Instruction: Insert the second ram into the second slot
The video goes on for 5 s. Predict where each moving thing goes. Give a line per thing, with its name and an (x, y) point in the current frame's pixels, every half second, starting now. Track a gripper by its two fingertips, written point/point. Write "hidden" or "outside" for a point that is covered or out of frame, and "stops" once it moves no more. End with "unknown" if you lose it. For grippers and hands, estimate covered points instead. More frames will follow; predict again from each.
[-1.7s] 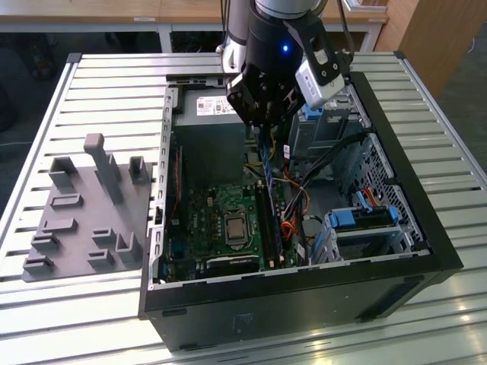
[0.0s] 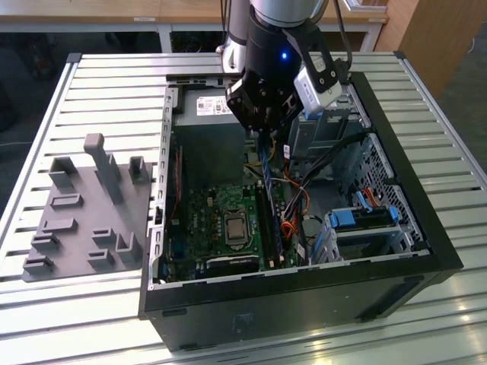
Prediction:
blue RAM stick: (264, 162) (264, 163) (263, 164) (263, 165) (263, 166) (263, 167) (263, 168) (263, 169) (263, 171) stops
black robot gripper: (260, 153)/(266, 152) (260, 154)/(266, 154) (260, 156)/(266, 155) (259, 157)/(265, 156) (259, 158)/(265, 157) (259, 159)/(265, 158) (259, 160)/(265, 159) (259, 161)/(265, 160) stops

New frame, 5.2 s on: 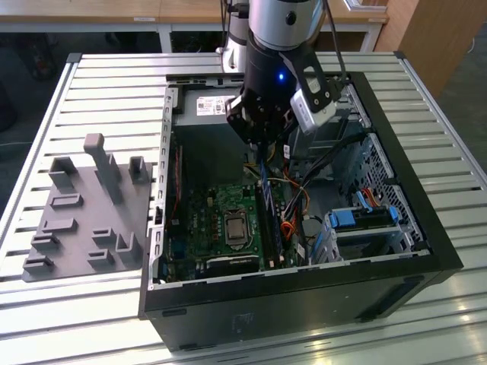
blue RAM stick: (263, 174) (263, 177) (263, 180) (263, 183) (263, 186) (263, 190) (264, 194) (266, 197) (266, 200) (266, 204) (266, 207)
black robot gripper: (259, 165)/(265, 164) (259, 168)/(265, 167) (259, 171)/(265, 170) (259, 174)/(265, 174) (259, 178)/(265, 177) (259, 182)/(265, 181) (260, 186)/(266, 185) (262, 189)/(268, 189) (262, 193)/(268, 192) (262, 196)/(268, 195) (262, 200)/(268, 199)

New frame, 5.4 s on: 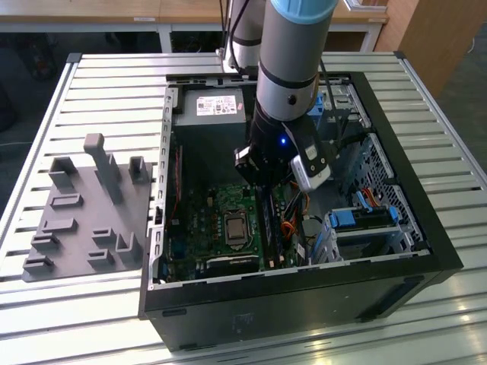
blue RAM stick: (266, 210) (266, 211) (266, 213) (266, 217) (266, 218) (266, 220) (266, 222) stops
black robot gripper: (262, 202)/(268, 202) (262, 203)/(268, 202) (262, 206)/(268, 205) (263, 209)/(269, 208) (263, 211)/(269, 210) (263, 212)/(269, 212) (263, 214)/(269, 213) stops

